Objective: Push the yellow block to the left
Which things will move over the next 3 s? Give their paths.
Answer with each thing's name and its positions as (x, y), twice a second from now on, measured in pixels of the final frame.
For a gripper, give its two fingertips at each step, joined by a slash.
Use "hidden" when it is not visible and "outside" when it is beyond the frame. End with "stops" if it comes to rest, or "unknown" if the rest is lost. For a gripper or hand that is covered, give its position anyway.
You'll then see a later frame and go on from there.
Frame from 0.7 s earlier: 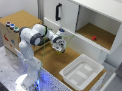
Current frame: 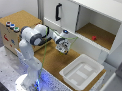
yellow block: (61, 53) (64, 54) (65, 55) stops
gripper: (62, 49)/(62, 49) (65, 51)/(65, 51) (67, 52)/(67, 52) (69, 52)/(69, 52) (70, 50)/(69, 50) (71, 52)/(65, 50) (70, 54)/(64, 52)

